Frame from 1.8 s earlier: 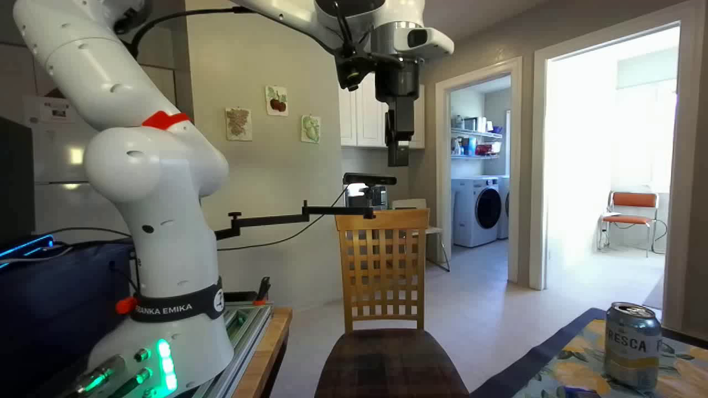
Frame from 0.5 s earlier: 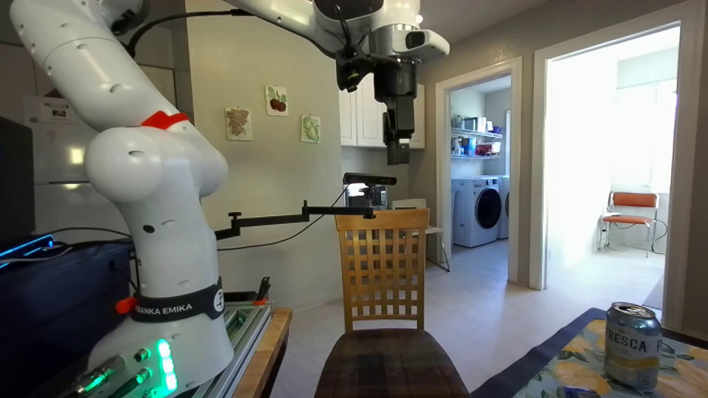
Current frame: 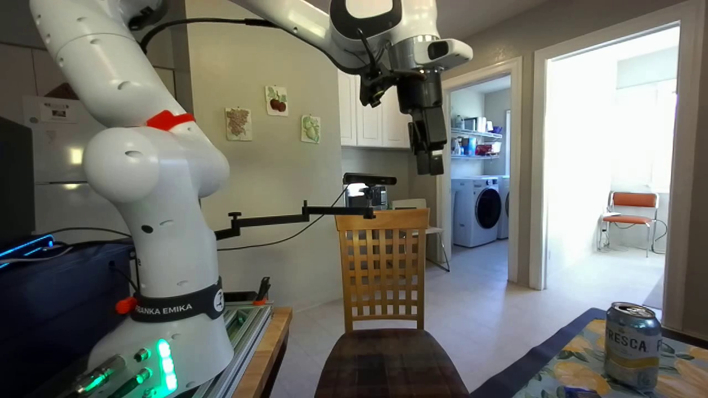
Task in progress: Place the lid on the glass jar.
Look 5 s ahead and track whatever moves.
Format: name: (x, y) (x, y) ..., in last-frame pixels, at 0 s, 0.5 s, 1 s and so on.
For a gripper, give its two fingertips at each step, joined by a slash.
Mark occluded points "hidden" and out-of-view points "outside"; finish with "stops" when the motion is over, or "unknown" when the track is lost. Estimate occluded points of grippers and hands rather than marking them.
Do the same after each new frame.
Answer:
gripper: (438, 173)/(424, 174) (490, 210)/(475, 205) (532, 249)/(513, 235) (534, 250)/(516, 235) (544, 276)/(528, 257) (566, 332)/(551, 304) (620, 390)/(604, 351) outside/(627, 377) outside/(624, 373) outside outside

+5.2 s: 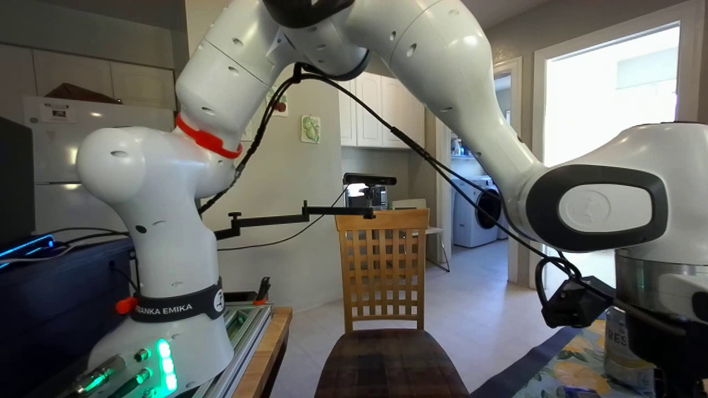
round silver jar lid: hidden hidden hidden hidden hidden hidden hidden (651, 382) (626, 388) (625, 390) hidden
gripper: outside outside outside outside outside outside outside (653, 393)/(652, 371) outside/(641, 390) outside/(640, 390) outside

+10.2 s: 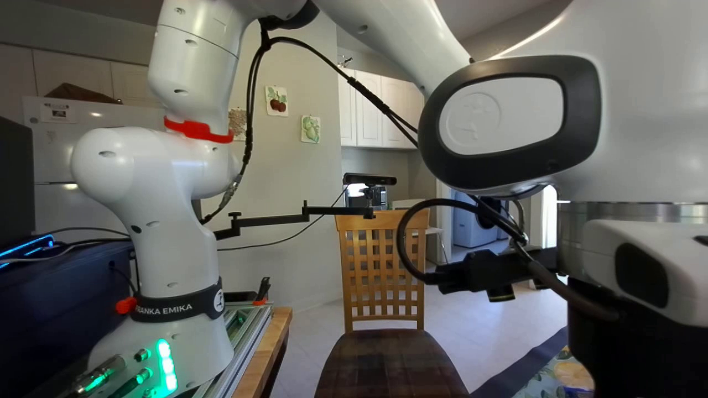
gripper: outside outside outside outside outside outside outside outside outside outside outside/(648, 369)

